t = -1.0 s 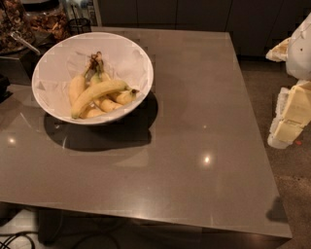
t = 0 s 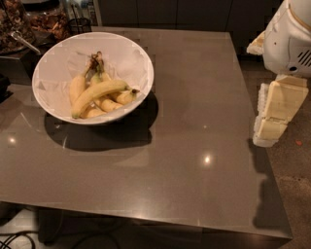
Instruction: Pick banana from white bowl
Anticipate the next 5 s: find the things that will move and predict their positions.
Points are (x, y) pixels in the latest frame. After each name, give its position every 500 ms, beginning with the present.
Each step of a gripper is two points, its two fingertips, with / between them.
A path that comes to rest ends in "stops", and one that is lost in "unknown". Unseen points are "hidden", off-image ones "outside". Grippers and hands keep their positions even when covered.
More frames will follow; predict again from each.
robot gripper: (261, 143)/(248, 51) (248, 139)/(230, 43) (234, 134)/(211, 35) (198, 120)/(174, 30) (160, 106)/(139, 28) (151, 102)/(131, 27) (136, 94)/(118, 26) (122, 89)/(105, 30) (111, 88)/(97, 37) (108, 91)/(95, 47) (105, 93)/(96, 56)

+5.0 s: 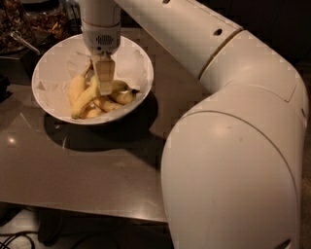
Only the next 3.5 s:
long yellow banana: (98, 93) (98, 93) (98, 93) (98, 92) (99, 91) (105, 87) (115, 98) (122, 110)
robot gripper: (105, 93)/(96, 56) (106, 97)/(99, 73) (106, 98)/(101, 82) (106, 96)/(102, 80) (106, 94)/(102, 79) (113, 90)/(109, 74) (124, 102)/(119, 84) (132, 116)/(126, 95)

